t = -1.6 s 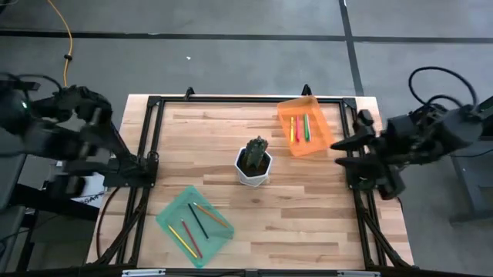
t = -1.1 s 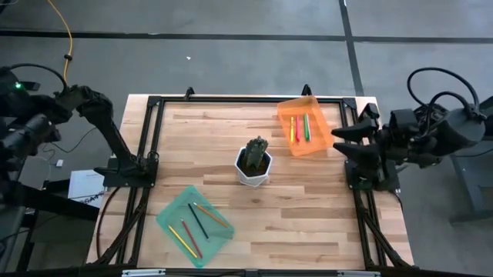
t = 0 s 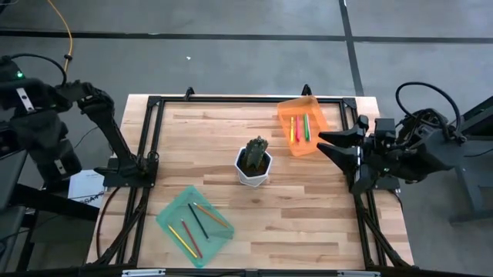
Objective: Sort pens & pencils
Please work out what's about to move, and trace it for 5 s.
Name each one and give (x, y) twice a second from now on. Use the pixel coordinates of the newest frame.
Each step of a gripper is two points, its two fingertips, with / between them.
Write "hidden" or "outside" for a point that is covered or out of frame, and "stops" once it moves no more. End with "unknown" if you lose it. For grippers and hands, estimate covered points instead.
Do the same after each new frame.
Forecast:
robot's left gripper: (51, 147)/(56, 156) outside outside outside/(5, 170) (35, 162)/(41, 167) (57, 146)/(61, 153) (49, 151)/(47, 159) (59, 144)/(56, 152) (60, 143)/(57, 152) (56, 141)/(53, 149) (57, 135)/(54, 144)
robot's right gripper: (317, 145)/(319, 136) (317, 145)/(319, 136) (318, 140)/(320, 132) (313, 142)/(315, 134) (311, 144)/(314, 135) (316, 142)/(320, 133) (340, 130)/(344, 123) (332, 151)/(336, 143) (315, 190)/(314, 176) (378, 250)/(370, 233) (402, 252)/(391, 241)

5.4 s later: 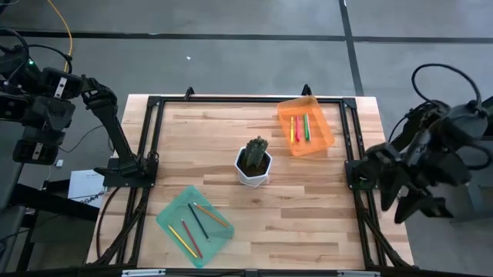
robot's left gripper: (56, 134)/(53, 142) (58, 130)/(55, 139) (58, 130)/(54, 139) (62, 135)/(58, 143) (68, 132)/(65, 141) (81, 130)/(78, 139) (84, 132)/(81, 141) (83, 131)/(80, 140) (84, 134)/(80, 143) stops
robot's right gripper: (397, 225)/(385, 214) (443, 180)/(431, 167) (392, 199)/(382, 189) (367, 207)/(359, 199) (357, 212)/(350, 205) (330, 203)/(325, 195) (328, 211)/(323, 203) (326, 212)/(320, 205) (340, 226)/(333, 221) (334, 223)/(327, 218) (334, 224)/(327, 218)

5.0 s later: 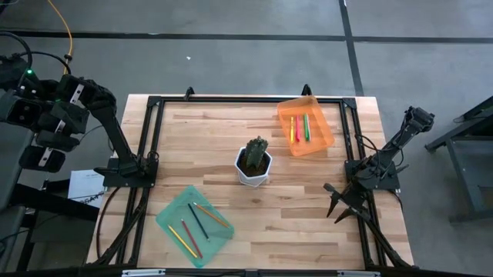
robot's left gripper: (83, 136)/(78, 144) (83, 139)/(79, 148) (84, 144)/(80, 152) (83, 142)/(79, 151) (75, 146)/(70, 154) (70, 151)/(65, 160) (46, 174)/(42, 181) (42, 165)/(37, 171) (65, 167)/(61, 173) (82, 177)/(78, 182) (129, 199)/(125, 204)
robot's right gripper: (334, 224)/(327, 218) (333, 222)/(326, 217) (319, 209)/(314, 202) (307, 188)/(304, 181) (304, 179)/(302, 172) stops

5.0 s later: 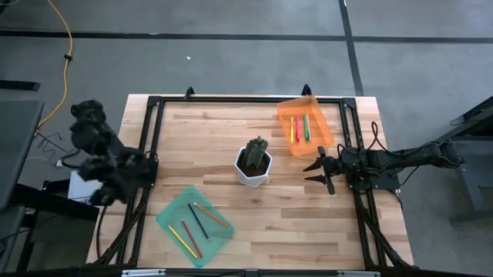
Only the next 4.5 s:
robot's left gripper: (129, 199)/(125, 204) (168, 186)/(166, 191) (185, 178)/(184, 182) (190, 172)/(189, 176) stops

